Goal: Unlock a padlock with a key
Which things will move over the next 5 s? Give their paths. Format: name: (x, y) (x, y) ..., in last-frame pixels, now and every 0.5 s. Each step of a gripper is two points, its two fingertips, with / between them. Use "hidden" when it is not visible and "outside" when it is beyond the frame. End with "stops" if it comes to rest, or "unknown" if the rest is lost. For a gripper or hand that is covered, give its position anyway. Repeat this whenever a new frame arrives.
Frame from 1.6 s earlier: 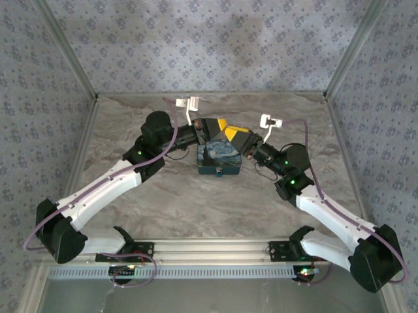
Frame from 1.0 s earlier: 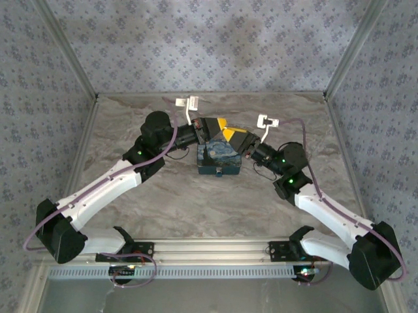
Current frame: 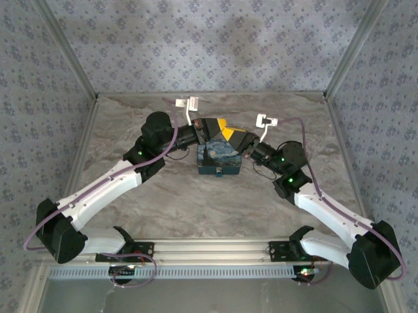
small blue padlock: (219, 173) (219, 173) (219, 173) (219, 173) (219, 173) (219, 173) (219, 173) (219, 173) (219, 173) (216, 169) (214, 166)
small silver key: (225, 128) (225, 128) (224, 128) (224, 128) (223, 128) (228, 130) (236, 132) (242, 139) (248, 147) hidden hidden
robot's left gripper: (224, 120)/(224, 120) (224, 121)/(224, 121) (224, 120)/(224, 120) (224, 120)/(224, 120) (223, 120)/(223, 120) (224, 120)/(224, 120) (203, 124)/(207, 123) (199, 178)/(208, 175) (205, 175)/(216, 172) (201, 160)/(211, 155) (198, 165)/(213, 161)
robot's right gripper: (224, 130)/(224, 129) (224, 130)/(224, 130) (226, 131)/(227, 129) (223, 131)/(224, 131) (223, 130)/(223, 130) (223, 130)/(223, 130) (235, 134)/(235, 134) (249, 136)/(250, 136) (248, 132)/(248, 132) (238, 126)/(239, 126) (234, 131)/(234, 131)

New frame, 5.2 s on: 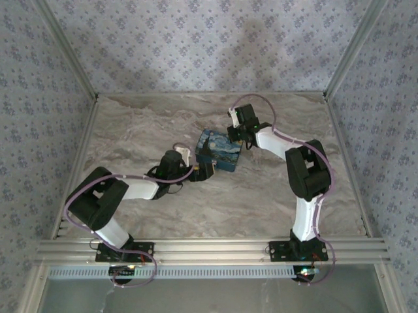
blue Starry Night tin box: (219, 151) (217, 150) (215, 150) (214, 150) (214, 149) (214, 150) (215, 152) (212, 149) (209, 147) stops
small blue padlock: (214, 166) (214, 167) (215, 168) (216, 167) (215, 166) (215, 167) (216, 168) (211, 165) (205, 163) (201, 162) (201, 162)
robot's left gripper: (198, 168)/(214, 166) (207, 168)/(222, 175) (212, 166)/(227, 176) (215, 167)/(226, 174) (214, 164)/(224, 168) (217, 167)/(225, 170) (223, 169)/(230, 172) (219, 167)/(227, 169) (210, 164)/(219, 165) (201, 162)/(209, 161) (202, 161)/(210, 161)
robot's right gripper: (233, 130)/(233, 130) (228, 130)/(228, 129) (226, 128)/(226, 128) (225, 129)/(225, 128) (225, 128)/(226, 128) (225, 129)/(225, 129) (224, 129)/(224, 129) (224, 129)/(224, 129) (223, 129)/(224, 129) (223, 130)/(223, 130) (232, 130)/(232, 130)

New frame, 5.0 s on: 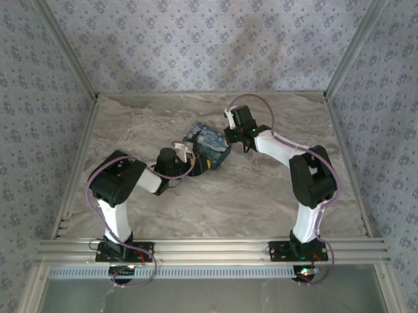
blue Starry Night tin box: (207, 146) (207, 146) (208, 146) (208, 146) (208, 146) (209, 146) (214, 145) (221, 148) (223, 146) (226, 145) (227, 145)
small blue padlock: (201, 162) (199, 161) (198, 161) (198, 160) (198, 160) (201, 160) (211, 161) (217, 162) (220, 159) (224, 156) (225, 154)
small silver key: hidden hidden hidden hidden hidden hidden hidden hidden (256, 156) (251, 149) (248, 150)
robot's left gripper: (202, 161)/(210, 161) (201, 162)/(209, 162) (201, 163)/(205, 162) (199, 162)/(203, 162) (199, 162)/(201, 162) (202, 164)/(203, 163) (213, 164)/(214, 164) (221, 166)/(221, 166) (223, 163)/(224, 163) (225, 158)/(226, 158) (225, 158)/(226, 157)
robot's right gripper: (231, 130)/(231, 130) (240, 147)/(240, 147) (237, 150)/(237, 150) (236, 150)/(237, 150) (235, 150)/(235, 150) (235, 148)/(236, 148) (240, 139)/(241, 139) (252, 142)/(253, 142) (257, 148)/(257, 148) (252, 151)/(252, 151) (251, 151)/(251, 151)

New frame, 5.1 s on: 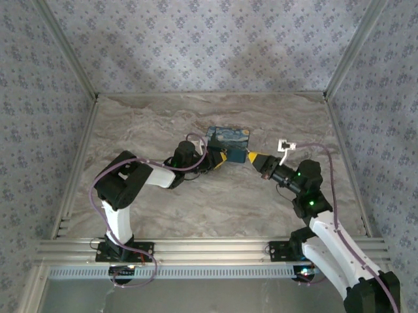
small silver key: (248, 151) (243, 161) (238, 166) (235, 166) (231, 165) (227, 161) (227, 162) (227, 164) (226, 164) (226, 164) (227, 160)
robot's right gripper: (250, 154)/(250, 154) (247, 163)/(247, 164) (240, 170)/(240, 170) (236, 169)/(236, 170) (231, 166)/(231, 167) (229, 164)/(229, 164) stops

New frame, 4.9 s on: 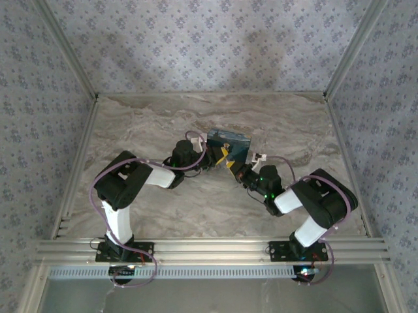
small blue padlock: (227, 150) (227, 150) (227, 150) (227, 150) (227, 150) (227, 149) (227, 149) (226, 151) (226, 152) (229, 159) (229, 160)
robot's left gripper: (227, 152)/(227, 152) (227, 152)/(228, 151) (227, 153)/(227, 152) (227, 153)/(228, 152) (227, 152)/(228, 152) (227, 152)/(228, 151) (228, 152)/(228, 151) (227, 151)/(228, 150) (227, 153)/(228, 153) (231, 163)/(231, 162) (231, 163)/(231, 162)
robot's right gripper: (228, 164)/(229, 164) (228, 163)/(229, 164) (228, 164)/(228, 164) (229, 163)/(229, 163) (228, 162)/(228, 162) (229, 161)/(229, 161) (229, 160)/(229, 160) (228, 156)/(228, 156) (227, 157)/(227, 159) (235, 168)/(237, 172) (240, 168)/(247, 170)

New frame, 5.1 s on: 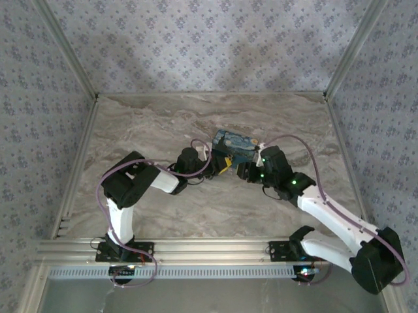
blue Starry Night tin box: (233, 149) (234, 150) (234, 150) (234, 149) (232, 149) (231, 152) (230, 156) (230, 156) (230, 156) (229, 156) (226, 156)
small blue padlock: (229, 160) (229, 160) (229, 160) (228, 159) (226, 159) (225, 163) (222, 171) (219, 173) stops
small silver key: (230, 168) hidden hidden hidden hidden hidden (222, 179) (219, 181) (219, 181) (220, 182) (222, 185)
robot's left gripper: (231, 163)/(231, 162) (231, 164)/(231, 163) (231, 162)/(231, 162) (231, 161)/(231, 161) (230, 161)/(230, 160) (228, 166)/(228, 165) (222, 175)/(225, 173) (207, 173)/(214, 171) (195, 141)/(205, 139) (208, 142)/(215, 139) (203, 155)/(210, 152)
robot's right gripper: (238, 168)/(245, 169) (229, 174)/(237, 172) (227, 171)/(234, 168) (227, 170)/(233, 167) (228, 169)/(229, 168) (226, 171)/(234, 168) (239, 167)/(250, 166) (245, 160)/(257, 162) (246, 157)/(258, 161) (245, 155)/(257, 160) (234, 145)/(245, 149)

